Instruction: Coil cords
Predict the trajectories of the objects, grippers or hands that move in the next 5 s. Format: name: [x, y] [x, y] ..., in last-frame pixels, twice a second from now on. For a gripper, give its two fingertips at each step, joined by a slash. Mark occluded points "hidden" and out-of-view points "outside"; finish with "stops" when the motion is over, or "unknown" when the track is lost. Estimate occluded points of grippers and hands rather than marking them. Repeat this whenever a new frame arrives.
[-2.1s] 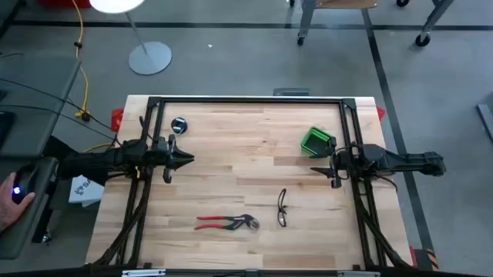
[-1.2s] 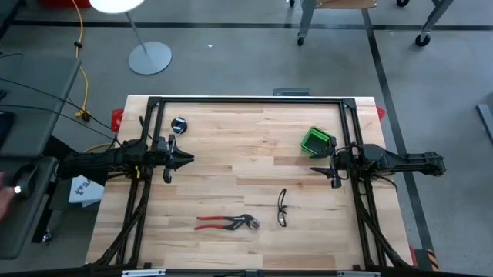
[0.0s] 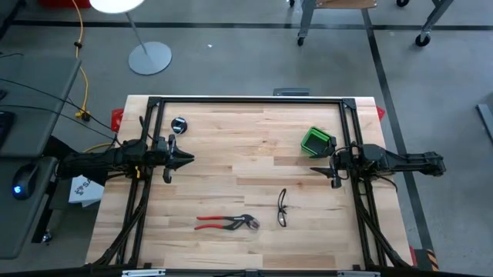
robot's left gripper: [194, 158]/[194, 160] [194, 158]/[194, 160] [194, 158]/[194, 160] [193, 155]/[193, 157] [205, 135]/[206, 137] [224, 131]/[225, 131] [230, 115]/[230, 115] [220, 105]/[220, 105] [180, 124]/[182, 124] [176, 127]/[184, 129] [178, 124]/[186, 127]
robot's right gripper: [309, 168]/[308, 158] [309, 168]/[308, 158] [309, 168]/[308, 158] [309, 168]/[308, 158] [309, 168]/[308, 158] [309, 168]/[308, 158] [339, 137]/[335, 129] [321, 119]/[319, 118] [289, 109]/[292, 106] [280, 107]/[284, 102] [281, 107]/[285, 102]

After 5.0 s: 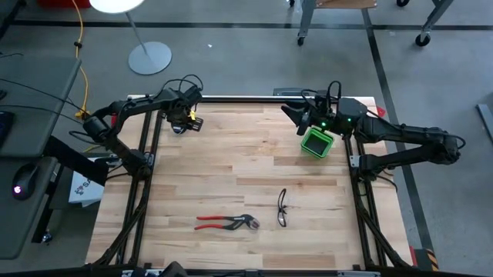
black spool: [179, 125] [179, 125] [182, 127] [210, 124] [235, 122] [243, 121] [251, 119] [254, 115] [258, 112] [260, 121] [262, 139]
white cord: [179, 125] [179, 125] [182, 127] [210, 124] [235, 121] [243, 120] [251, 119] [254, 114] [258, 110] [260, 120] [262, 138]
robot's left gripper: [178, 124]/[186, 127] [178, 127]/[187, 130] [183, 126]/[185, 126] [207, 111]/[207, 111] [232, 118]/[232, 118] [243, 118]/[243, 118] [245, 114]/[245, 114] [245, 114]/[245, 115] [222, 99]/[225, 106] [226, 127]/[229, 132] [224, 127]/[227, 133]
robot's right gripper: [281, 107]/[285, 102] [281, 107]/[285, 102] [282, 107]/[286, 102] [285, 113]/[287, 107] [261, 126]/[262, 118] [255, 130]/[256, 120] [256, 129]/[257, 120] [256, 126]/[256, 126] [265, 122]/[265, 122] [272, 112]/[272, 112] [275, 150]/[275, 150]

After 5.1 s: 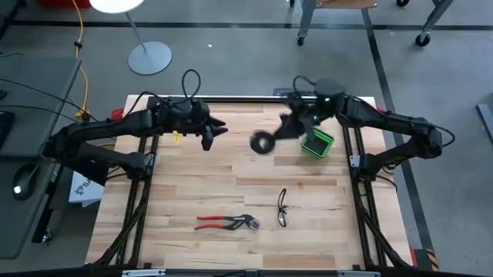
black spool: [263, 142] [262, 135] [261, 128] [261, 128] [260, 128] [260, 129] [260, 129] [260, 130] [261, 122] [263, 110] [263, 110]
white cord: [262, 142] [258, 135] [255, 129] [257, 128] [257, 127] [257, 128] [257, 128] [257, 129] [257, 121] [258, 110] [259, 110]
robot's left gripper: [224, 124]/[226, 129] [220, 96]/[222, 103] [234, 102]/[235, 111] [234, 112]/[233, 121] [242, 115]/[241, 124] [237, 121]/[235, 129] [240, 116]/[239, 124] [251, 112]/[251, 116] [262, 111]/[262, 112] [241, 139]/[241, 139] [207, 120]/[207, 122]
robot's right gripper: [269, 138]/[269, 138] [270, 123]/[270, 123] [270, 123]/[270, 123] [269, 124]/[269, 124] [269, 124]/[269, 124] [269, 125]/[269, 125] [269, 125]/[269, 125] [269, 126]/[269, 126] [272, 122]/[272, 122] [272, 98]/[272, 98] [275, 111]/[275, 111]

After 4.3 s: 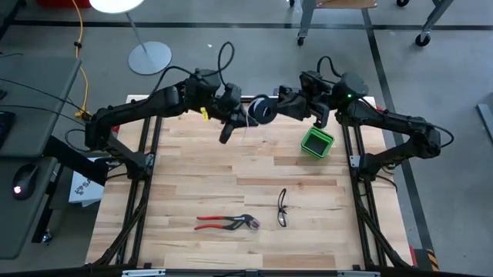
black spool: [263, 110] [263, 110] [264, 111] [264, 111] [263, 109] [263, 107] [263, 106] [263, 106] [245, 141] [238, 183] [256, 187]
white cord: [257, 110] [259, 110] [260, 110] [261, 109] [260, 107] [259, 105] [258, 105] [257, 105] [244, 125] [238, 133] [216, 95]
robot's left gripper: [256, 127]/[256, 127] [215, 137]/[215, 137] [196, 113]/[198, 119] [229, 100]/[231, 107] [243, 102]/[243, 109] [245, 102]/[245, 109] [249, 101]/[250, 108] [247, 102]/[247, 103] [241, 104]/[241, 104] [238, 95]/[238, 95] [197, 27]/[197, 27]
robot's right gripper: [273, 107]/[273, 107] [273, 104]/[273, 104] [276, 117]/[276, 117] [271, 113]/[271, 113] [270, 111]/[270, 111] [270, 109]/[270, 109] [271, 109]/[271, 109] [271, 109]/[271, 109] [272, 128]/[271, 123] [278, 139]/[278, 129] [282, 148]/[283, 139]

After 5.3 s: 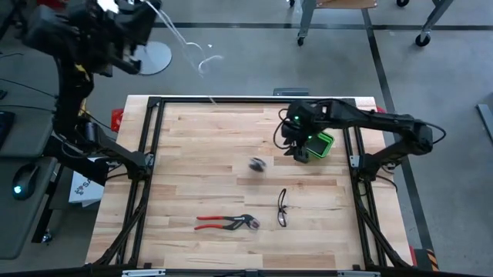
black spool: [257, 165] [253, 161] [248, 157] [244, 154] [244, 154] [244, 154] hidden hidden hidden [260, 168] [247, 187]
white cord: [200, 69] [199, 75] [198, 80] [198, 85] [198, 85] [199, 85] [199, 87] [201, 89] [213, 105] [236, 126] [262, 119]
robot's left gripper: [162, 1]/[162, 1] [163, 1]/[163, 1] outside outside outside outside outside outside [185, 32]/[189, 36] [195, 91]/[201, 97] [201, 130]/[206, 135]
robot's right gripper: [284, 155]/[284, 146] [262, 162]/[262, 153] [248, 160]/[247, 150] [248, 160]/[245, 150] [254, 162]/[250, 153] [249, 166]/[246, 160] [246, 166]/[243, 159] [246, 161]/[246, 161] [253, 150]/[253, 150] [258, 116]/[258, 116] [281, 70]/[281, 70]

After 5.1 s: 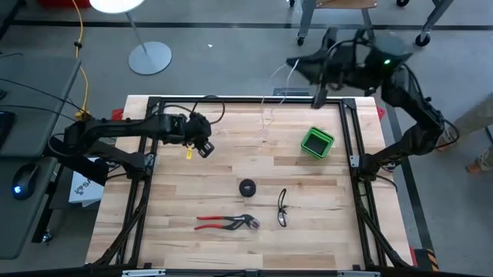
black spool: [247, 188] [265, 152] [284, 148] [281, 147] [282, 152] [287, 164] [287, 168] [284, 171] [283, 173] [281, 175] [280, 176]
white cord: [267, 113] [303, 89] [303, 99] [298, 109] [305, 120] [306, 131] [275, 145] [257, 161] [249, 166] [240, 171] [235, 174]
robot's left gripper: [199, 133]/[204, 138] [200, 134]/[206, 139] [207, 131]/[212, 136] [212, 110]/[217, 114] [228, 113]/[232, 118] [242, 131]/[245, 137] [226, 123]/[230, 129] [219, 115]/[223, 120] [246, 142]/[247, 149] [270, 166]/[268, 174] [275, 170]/[275, 178]
robot's right gripper: [287, 61]/[287, 61] [332, 16]/[332, 16] outside [320, 12]/[320, 12] [390, 28]/[390, 28] [362, 21]/[362, 21] [283, 53]/[280, 41] [260, 102]/[264, 90] [288, 106]/[291, 95] [303, 89]/[308, 78] [303, 90]/[307, 79]

